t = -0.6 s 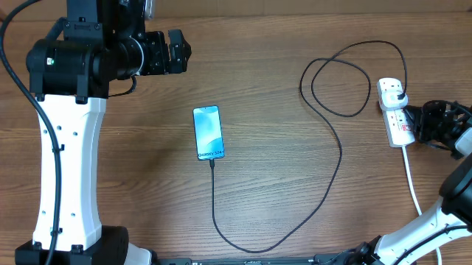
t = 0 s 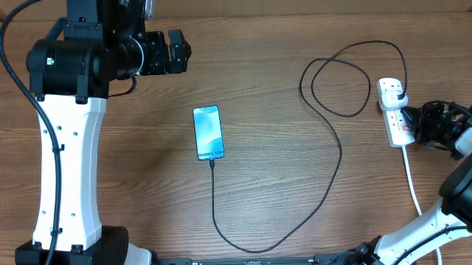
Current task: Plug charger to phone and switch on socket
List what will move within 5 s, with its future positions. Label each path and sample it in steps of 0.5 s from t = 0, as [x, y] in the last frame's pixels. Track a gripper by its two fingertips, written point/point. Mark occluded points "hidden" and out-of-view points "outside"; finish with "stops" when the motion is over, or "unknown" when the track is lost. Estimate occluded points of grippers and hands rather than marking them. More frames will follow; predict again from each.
robot's right gripper: [403, 111]/[403, 111] [440, 107]/[440, 107] [456, 59]/[456, 59] [405, 57]/[405, 57] [373, 82]/[373, 82] [361, 122]/[370, 121] [339, 155]/[386, 145] [339, 159]/[385, 149] [339, 147]/[383, 141] [334, 145]/[375, 137] [329, 149]/[369, 139]

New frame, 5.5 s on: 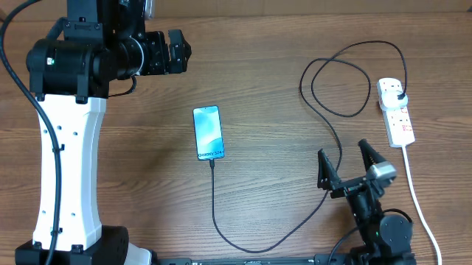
robot's left gripper: [146, 56]/[188, 51] [146, 56]/[188, 51] [146, 56]/[188, 51] [146, 61]/[188, 55] [143, 73]/[185, 69] [131, 138]/[171, 133] [122, 151]/[163, 149] [120, 146]/[163, 149] [124, 148]/[167, 154] [129, 152]/[170, 159] [129, 152]/[170, 159]

